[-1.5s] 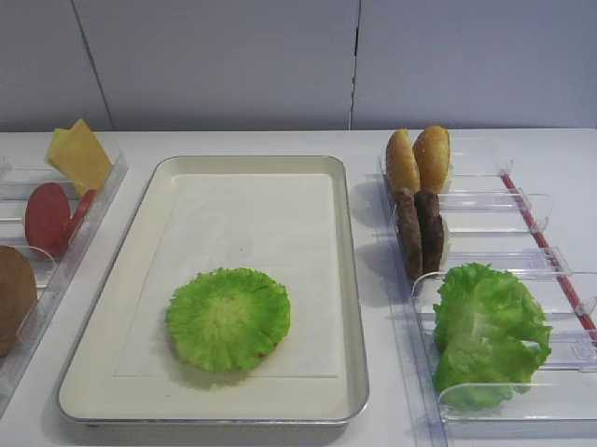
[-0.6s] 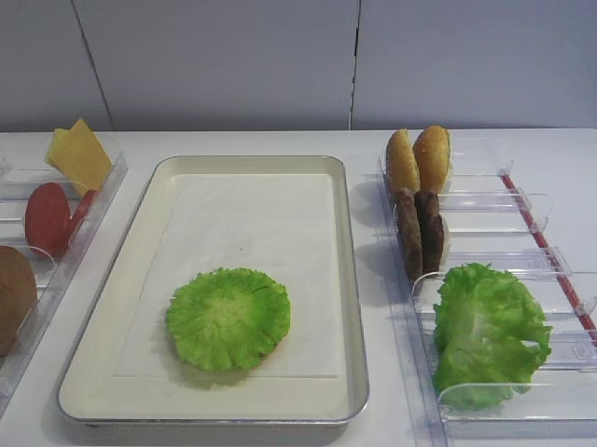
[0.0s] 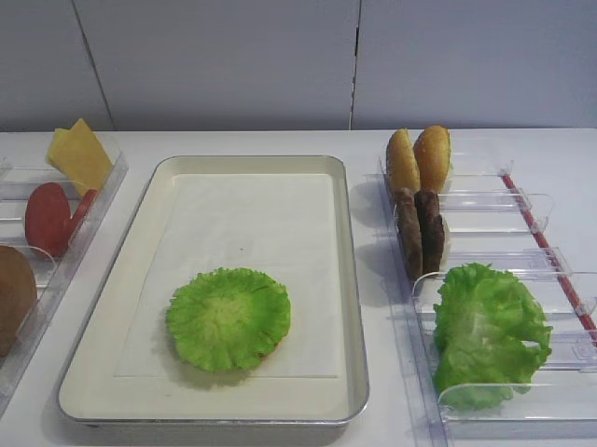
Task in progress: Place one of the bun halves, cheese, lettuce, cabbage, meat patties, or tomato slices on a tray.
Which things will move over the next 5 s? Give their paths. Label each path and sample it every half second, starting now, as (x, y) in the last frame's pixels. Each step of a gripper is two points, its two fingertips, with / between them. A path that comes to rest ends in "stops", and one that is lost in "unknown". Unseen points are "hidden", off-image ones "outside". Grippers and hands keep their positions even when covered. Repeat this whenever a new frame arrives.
red tomato slice: (79, 216) (79, 216) (79, 216) (79, 216) (79, 216) (79, 216) (74, 219) (73, 200) (76, 178) (97, 241) (167, 297)
robot's left gripper: outside outside/(16, 217) (50, 175)/(92, 188) (68, 189)/(106, 203) (70, 202)/(105, 218) (71, 208)/(97, 220) (81, 211)/(88, 214) (76, 192)/(84, 196) (60, 125)/(70, 126) (68, 230)/(78, 229) (140, 294)/(148, 291)

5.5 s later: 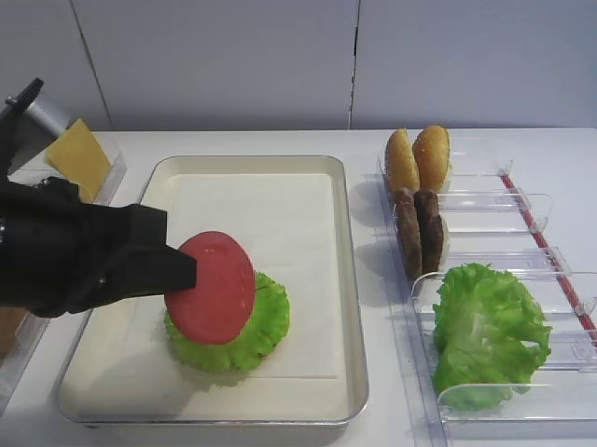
red tomato slice: (210, 288) (208, 258) (219, 283) (221, 287) (224, 290) (223, 296) (219, 302) (216, 305) (226, 307) (233, 310) (233, 310)
round green lettuce leaf: (228, 319) (228, 319) (228, 319) (228, 319) (228, 319) (228, 319) (228, 319) (229, 319) (237, 318) stops
robot's left gripper: (179, 279)/(186, 277) (170, 257)/(174, 252) (190, 272)/(194, 267) (194, 279)/(198, 274) (198, 283)/(201, 278) (197, 287)/(201, 281) (188, 300)/(211, 268) (178, 293)/(208, 263) (197, 300)/(230, 274) (186, 278)/(222, 259) (74, 162)/(123, 162)

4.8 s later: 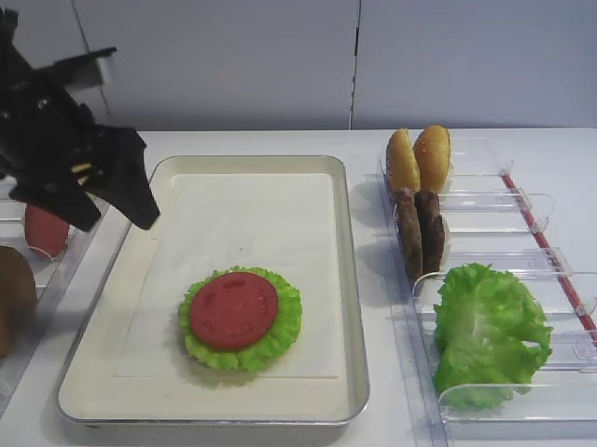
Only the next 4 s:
robot's left gripper: (102, 220)/(147, 217) outside/(49, 64) outside stops

